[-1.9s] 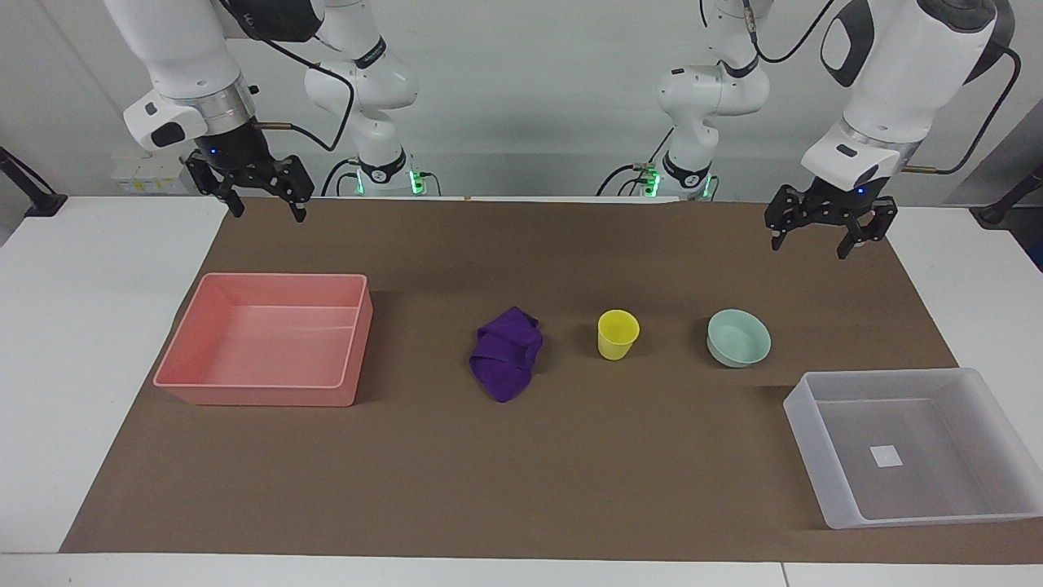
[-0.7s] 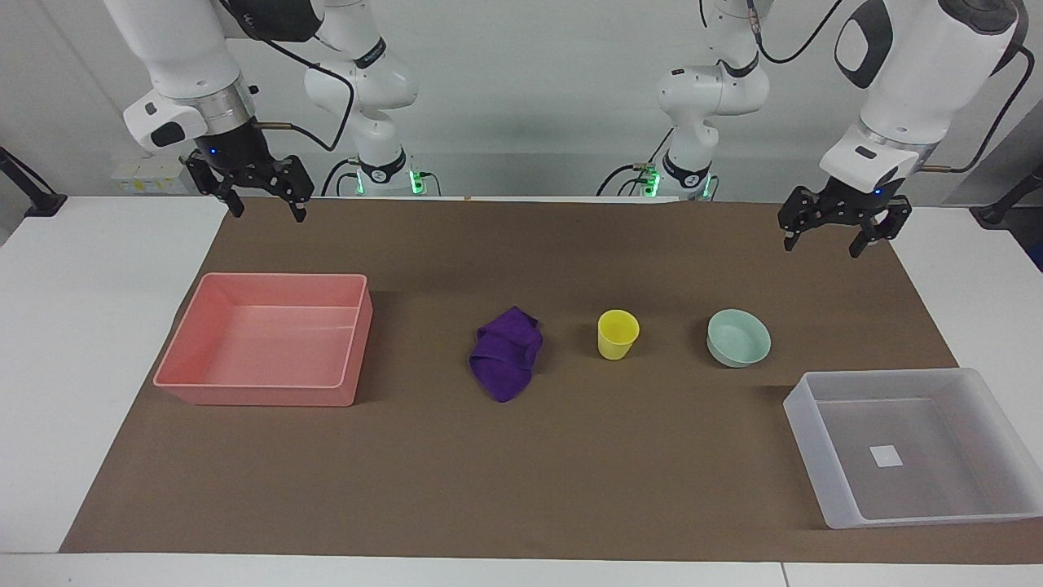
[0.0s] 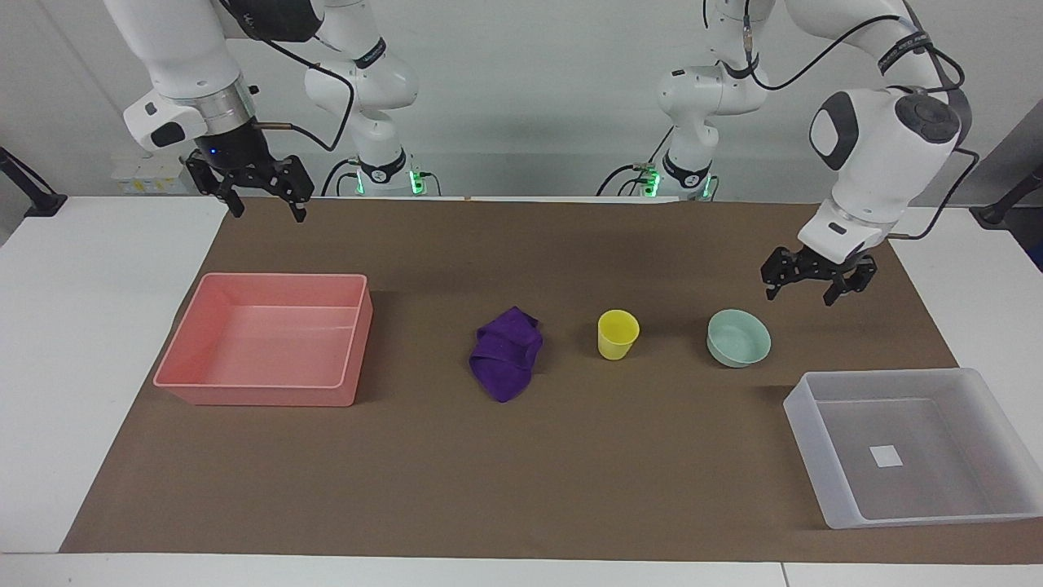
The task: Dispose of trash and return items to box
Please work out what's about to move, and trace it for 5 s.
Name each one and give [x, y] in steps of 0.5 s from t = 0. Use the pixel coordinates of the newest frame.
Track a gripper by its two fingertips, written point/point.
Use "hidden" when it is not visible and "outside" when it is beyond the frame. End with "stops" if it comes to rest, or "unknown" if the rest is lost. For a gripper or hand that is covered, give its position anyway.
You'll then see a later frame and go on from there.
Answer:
purple cloth: [505, 354] [505, 354] [505, 354] [505, 354] [505, 354] [505, 354] [505, 354] [505, 357] [506, 361] [501, 361] [471, 345]
pale green bowl: [738, 338] [738, 338] [738, 338] [738, 338] [738, 346] [768, 342] [830, 376] [880, 421] [897, 439] [889, 452] [890, 458]
robot's left gripper: [772, 301]/[825, 305] [751, 326]/[798, 329] [742, 346]/[787, 348] [743, 357]/[770, 358] [760, 356]/[762, 356] [791, 348]/[793, 348] [851, 374]/[853, 374] [911, 428]/[913, 428] [921, 442]/[923, 442] [913, 453]/[915, 453] [910, 459]/[915, 457]
robot's right gripper: [242, 213]/[300, 218] [245, 212]/[303, 216] [251, 221]/[308, 225] [297, 244]/[353, 247] [389, 304]/[441, 305] [448, 328]/[497, 328] [484, 345]/[529, 342] [488, 352]/[531, 348] [495, 355]/[515, 353] [496, 349]/[504, 349] [467, 330]/[475, 331]

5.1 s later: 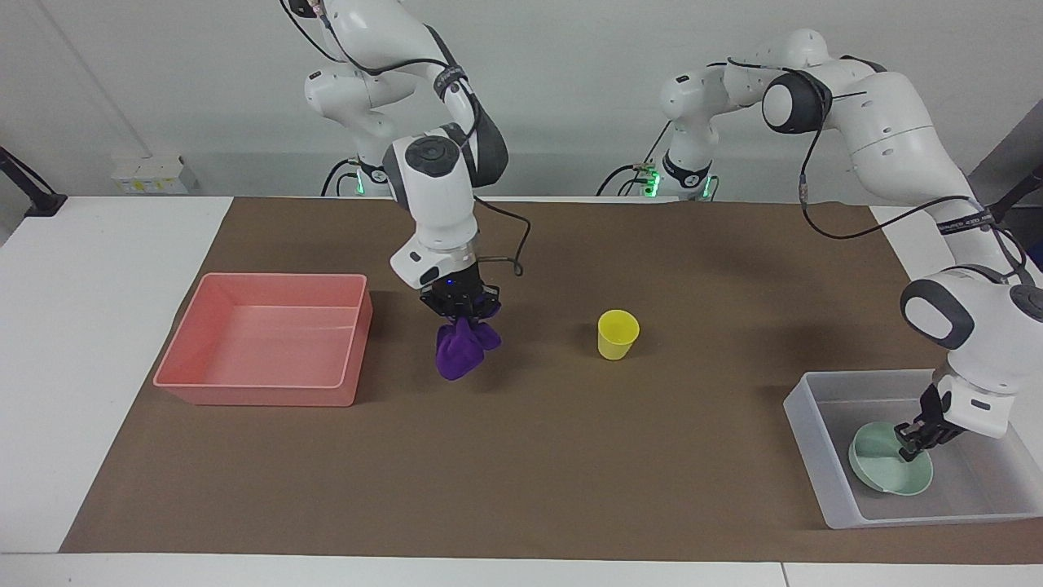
purple cloth: [466, 342] [426, 323] [331, 315] [280, 316] [257, 335] [265, 346] [274, 349] stops
yellow cup: [618, 334] [618, 334] [618, 334] [618, 334] [618, 334] [618, 334] [618, 334] [624, 341] [722, 367] [850, 389] [888, 398]
robot's left gripper: [910, 458]/[916, 457] [911, 446]/[952, 437] [830, 388]/[882, 387] [727, 346]/[778, 350] [654, 337]/[703, 344] [629, 333]/[675, 340] [617, 343]/[645, 346] [637, 348]/[639, 349] [737, 372]/[739, 372] [877, 393]/[879, 393] [933, 412]/[935, 412]
robot's right gripper: [460, 327]/[468, 327] [407, 302]/[416, 303] [328, 301]/[337, 301] [259, 309]/[269, 309] [250, 336]/[259, 337] [265, 342]/[273, 342] [265, 346]/[281, 346] [239, 344]/[287, 346] [247, 322]/[297, 324] [286, 301]/[337, 305] [290, 275]/[345, 280]

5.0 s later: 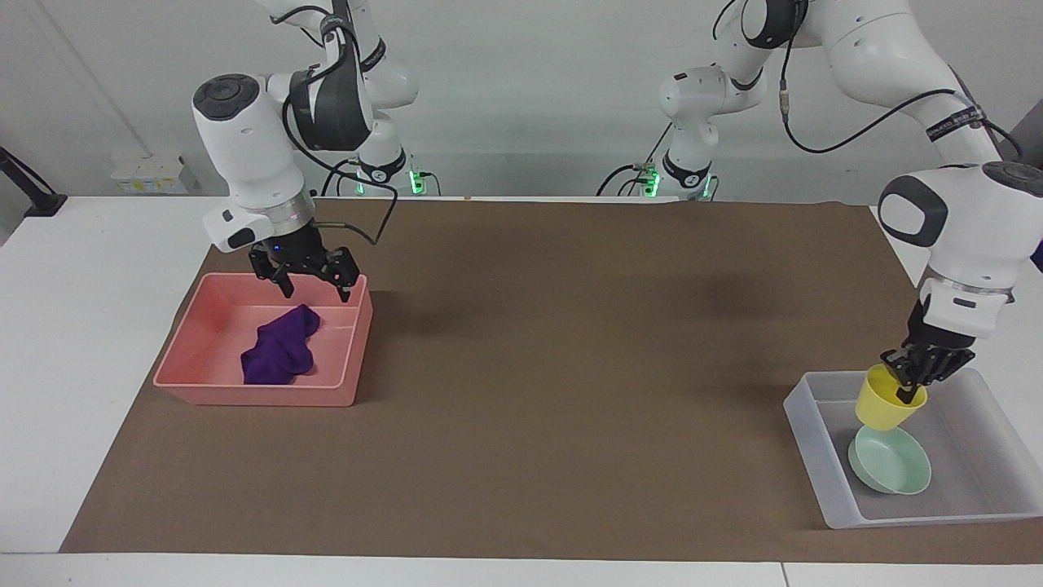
yellow cup: [888, 398] [899, 425] [891, 438] stops
robot's left gripper: [933, 412]/[935, 412] [910, 436]/[912, 435] [907, 439]/[909, 439] [904, 439]/[918, 436] [892, 397]/[944, 396] [815, 313]/[871, 318] [794, 266]/[854, 271] [804, 236]/[866, 241] [803, 218]/[866, 225] [798, 211]/[858, 218] [796, 210]/[856, 216]
robot's right gripper: [290, 276]/[345, 281] [272, 244]/[329, 250] [240, 216]/[296, 223] [240, 216]/[297, 221] [233, 214]/[291, 218] stops

